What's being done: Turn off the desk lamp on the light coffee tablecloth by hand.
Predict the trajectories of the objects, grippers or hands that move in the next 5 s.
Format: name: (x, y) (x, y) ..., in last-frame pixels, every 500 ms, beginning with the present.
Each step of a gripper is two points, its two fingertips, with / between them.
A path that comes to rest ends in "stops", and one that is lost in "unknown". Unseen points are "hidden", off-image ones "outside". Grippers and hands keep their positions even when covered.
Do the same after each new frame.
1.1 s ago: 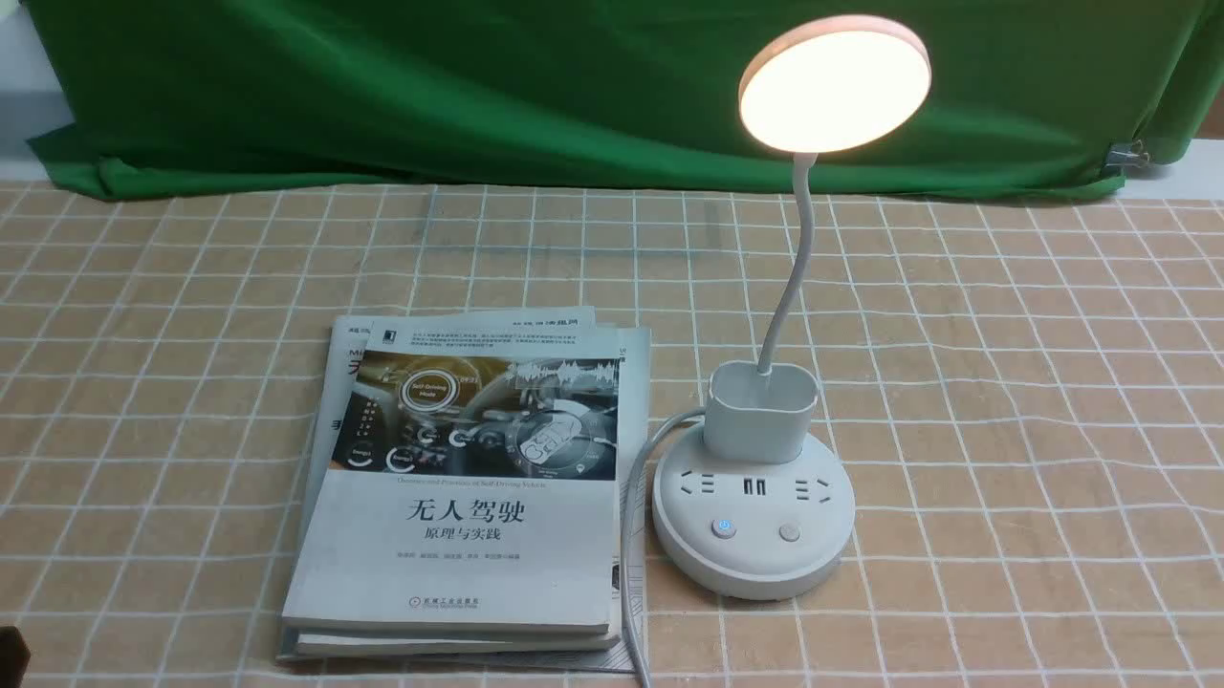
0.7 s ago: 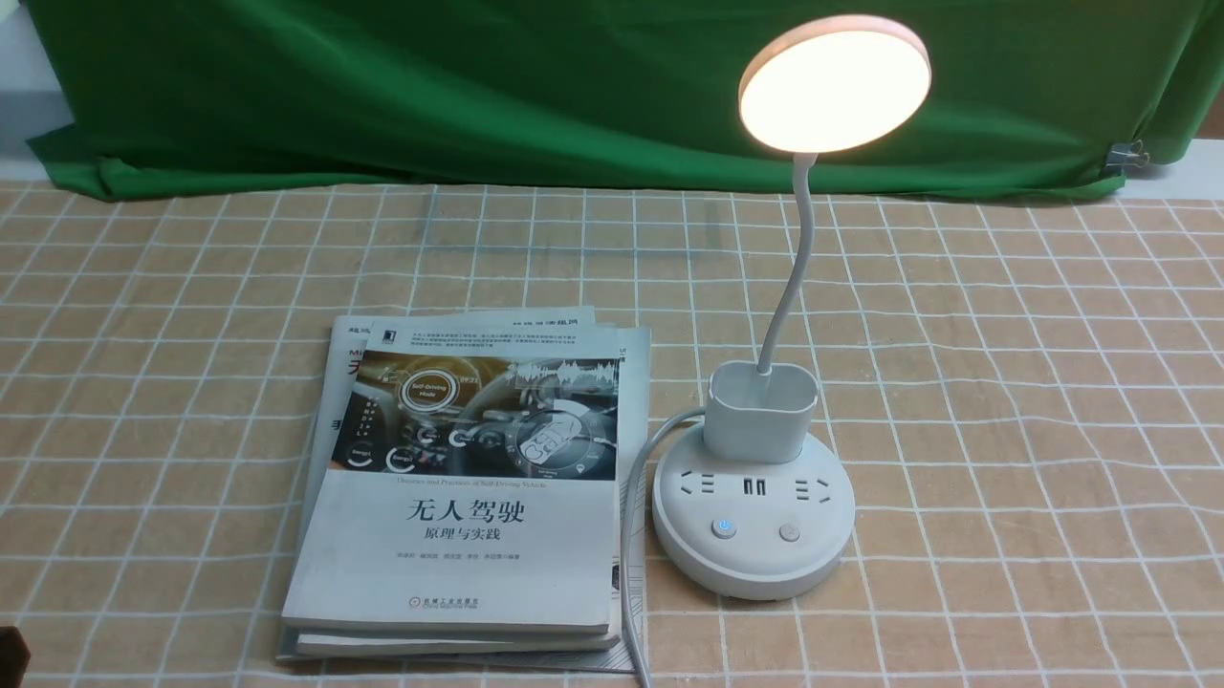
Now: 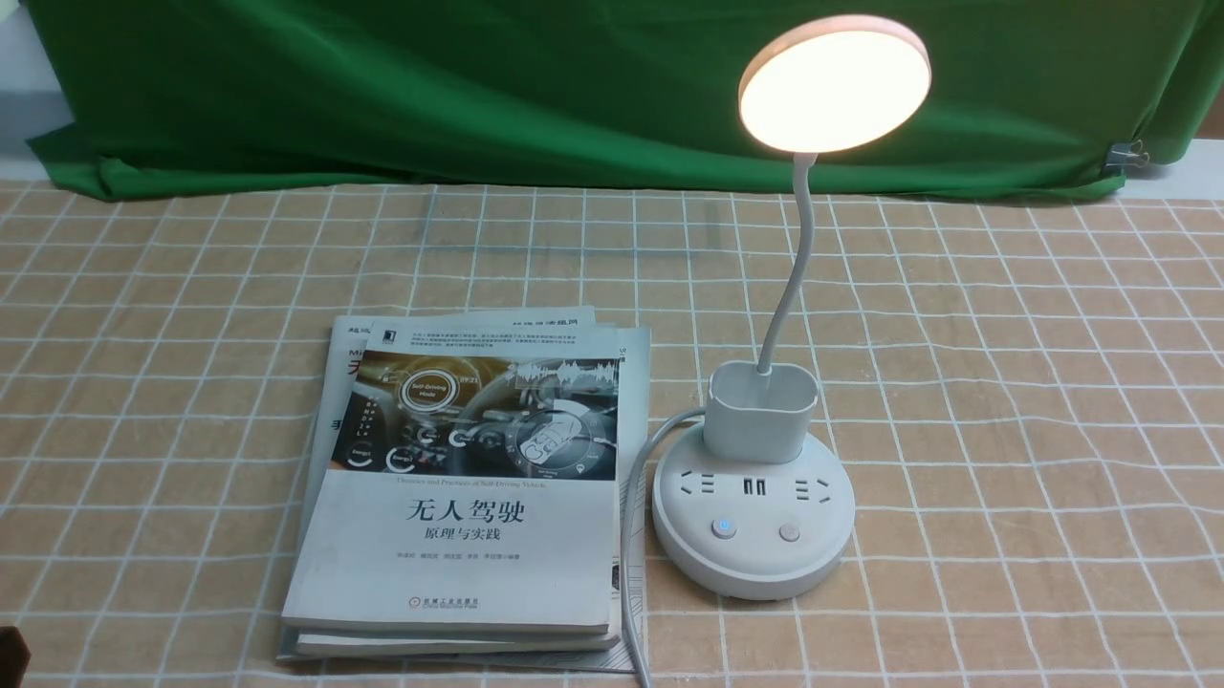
robot's right gripper: outside outside outside (1007, 513)/(1012, 511) (820, 523)/(824, 521) (795, 515)/(799, 513) (792, 510)/(796, 508) (793, 524)/(798, 521) (798, 480)/(803, 477) (797, 522)/(802, 519) (847, 486)/(855, 482)

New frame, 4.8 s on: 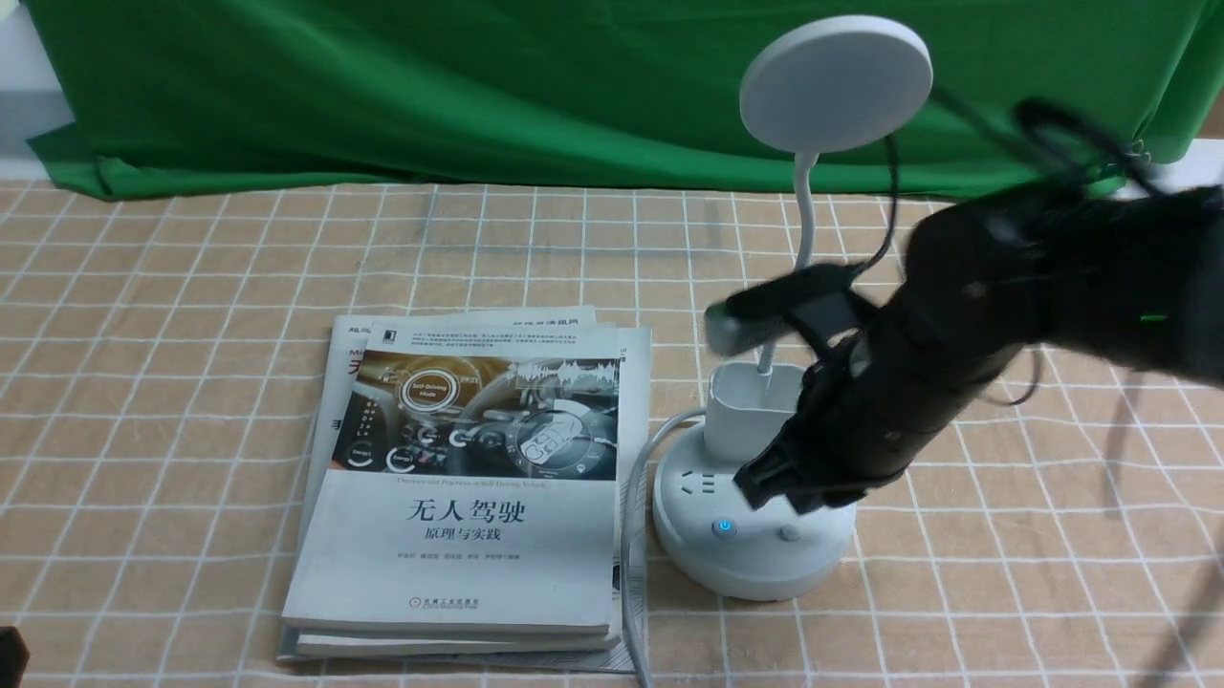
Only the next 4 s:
robot's right gripper: (809, 494)/(816, 491) (967, 536)/(978, 531) (1096, 473)/(1112, 466) outside outside outside outside outside outside

